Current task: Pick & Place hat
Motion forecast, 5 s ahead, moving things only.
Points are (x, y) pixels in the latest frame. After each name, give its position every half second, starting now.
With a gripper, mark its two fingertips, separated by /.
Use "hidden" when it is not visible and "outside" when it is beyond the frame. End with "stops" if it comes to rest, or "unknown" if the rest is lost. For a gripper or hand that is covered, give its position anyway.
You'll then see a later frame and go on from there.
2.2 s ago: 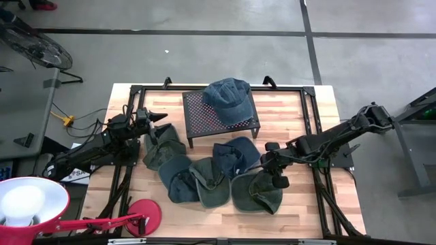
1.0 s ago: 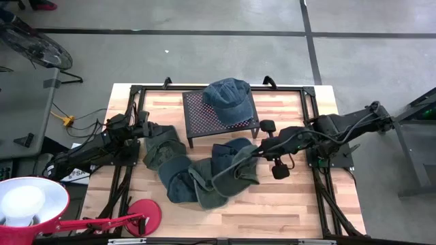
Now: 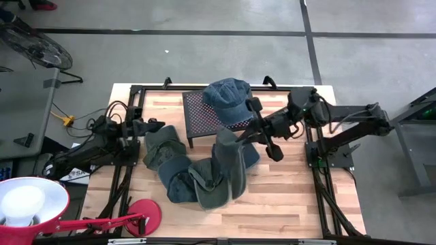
green baseball cap: (230, 162) (222, 154) (230, 158) (236, 160) (234, 158) (232, 155) (230, 151) (227, 146) (209, 140) (196, 134) (191, 126)
robot's left gripper: (165, 124)/(156, 125) (175, 115)/(167, 119) (198, 111)/(187, 120) (216, 117)/(204, 128) (220, 128)/(207, 139) (218, 130)/(212, 136) (214, 135)/(213, 136) (212, 135)/(211, 135) (208, 132)/(208, 132) (201, 126)/(200, 127) (191, 118)/(191, 119)
robot's right gripper: (237, 142)/(237, 142) (232, 136)/(232, 136) (241, 139)/(241, 139) (244, 138)/(244, 138) (243, 137)/(243, 137) (240, 133)/(239, 133) (237, 130)/(237, 129) (229, 122)/(225, 113) (231, 114)/(227, 101) (227, 110)/(226, 98) (226, 111)/(225, 99)

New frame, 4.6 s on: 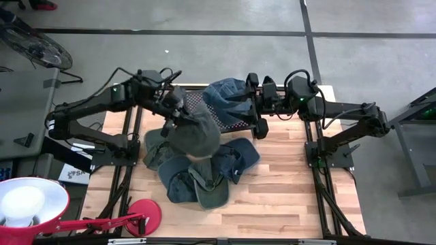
green baseball cap: (194, 133) (191, 125) (198, 118) (198, 110) (198, 108) (195, 110) (196, 110) (199, 108) stops
robot's left gripper: (199, 121)/(198, 122) (191, 120)/(191, 121) (195, 113)/(195, 114) (196, 103)/(196, 104) (192, 100)/(192, 101) (190, 100)/(190, 101) (197, 96)/(197, 97) (202, 91)/(202, 92) (202, 90)/(202, 91) (202, 85)/(202, 90) (204, 79)/(205, 86)
robot's right gripper: (227, 111)/(226, 98) (226, 111)/(225, 100) (226, 113)/(224, 101) (225, 114)/(224, 102) (224, 111)/(224, 99) (224, 105)/(226, 94) (224, 105)/(226, 94) (228, 106)/(231, 97) (243, 96)/(251, 91) stops

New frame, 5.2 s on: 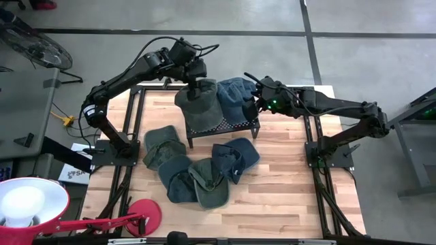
dark blue baseball cap: (235, 159) (235, 159) (235, 159) (235, 159) (235, 159) (235, 159) (235, 159) (232, 160) (227, 159) (220, 155) (219, 153)
robot's left gripper: (206, 77)/(207, 84) (208, 77)/(210, 84) (210, 85)/(212, 92) (208, 95)/(210, 103) (208, 110)/(209, 118) (208, 112)/(210, 120) (208, 112)/(210, 120) (208, 112)/(210, 120) (208, 113)/(210, 121) (211, 117)/(210, 126) (196, 104)/(194, 115)
robot's right gripper: (243, 98)/(250, 93) (243, 101)/(249, 95) (248, 126)/(250, 117) (256, 161)/(254, 152) (254, 173)/(251, 164) (256, 168)/(254, 159) (257, 165)/(256, 159) (255, 164)/(255, 164) (253, 172)/(253, 172) (253, 167)/(253, 167) (262, 154)/(262, 154)

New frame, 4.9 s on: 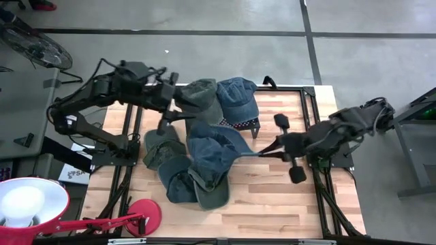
dark blue baseball cap: (217, 151) (225, 159) (237, 159) (238, 149) (225, 133) (214, 116) (227, 109) (240, 102) (242, 94) (244, 88) (244, 88)
robot's left gripper: (198, 106)/(196, 116) (199, 101)/(197, 112) (217, 105)/(212, 117) (229, 110)/(221, 122) (229, 110)/(221, 122) (223, 118)/(222, 121) (224, 121)/(224, 121) (231, 111)/(231, 112) (231, 100)/(231, 100) (228, 95)/(228, 96) (228, 95)/(228, 96)
robot's right gripper: (260, 156)/(259, 155) (271, 153)/(271, 153) (276, 148)/(276, 148) (274, 141)/(274, 141) (264, 130)/(264, 130) (255, 121)/(255, 121) (257, 116)/(256, 108) (275, 117)/(274, 103) (275, 114)/(277, 99) (276, 112)/(279, 98) (266, 108)/(270, 93)

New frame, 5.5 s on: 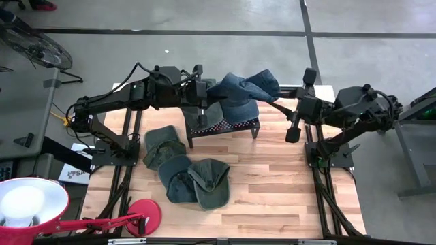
dark blue baseball cap: (243, 88) (242, 88) (244, 96) (250, 118) (243, 107) (237, 100) (238, 101) (238, 101) (237, 100) (237, 97) (236, 96)
robot's left gripper: (227, 95)/(227, 95) (227, 93)/(228, 98) (226, 89)/(227, 102) (209, 73)/(213, 91) (200, 73)/(204, 90) stops
robot's right gripper: (266, 101)/(268, 96) (266, 99)/(267, 96) (267, 96)/(268, 92) (261, 92)/(262, 89) (250, 85)/(250, 82) (243, 84)/(243, 81) (244, 84)/(244, 81) (248, 83)/(248, 81) (245, 82)/(245, 80) (243, 77)/(243, 75) (238, 75)/(238, 73)

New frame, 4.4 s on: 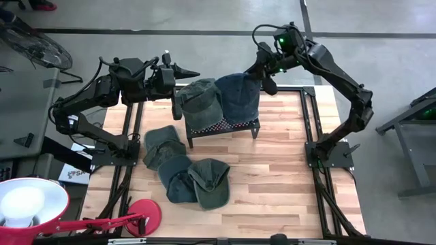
robot's left gripper: (200, 74)/(204, 90) (200, 74)/(204, 90) (200, 74)/(204, 90) (200, 75)/(204, 92) (197, 93)/(199, 108) (198, 123)/(199, 136) (195, 149)/(202, 157) (191, 174)/(200, 176) (193, 188)/(202, 189) (196, 193)/(204, 193) (200, 193)/(201, 193)
robot's right gripper: (244, 78)/(244, 75) (238, 76)/(238, 74) (238, 75)/(238, 69) (238, 67)/(240, 61) (249, 87)/(250, 81) (247, 125)/(249, 119) (244, 149)/(247, 144) (248, 156)/(251, 150) (250, 159)/(253, 153) (250, 160)/(253, 154) (251, 163)/(253, 157)

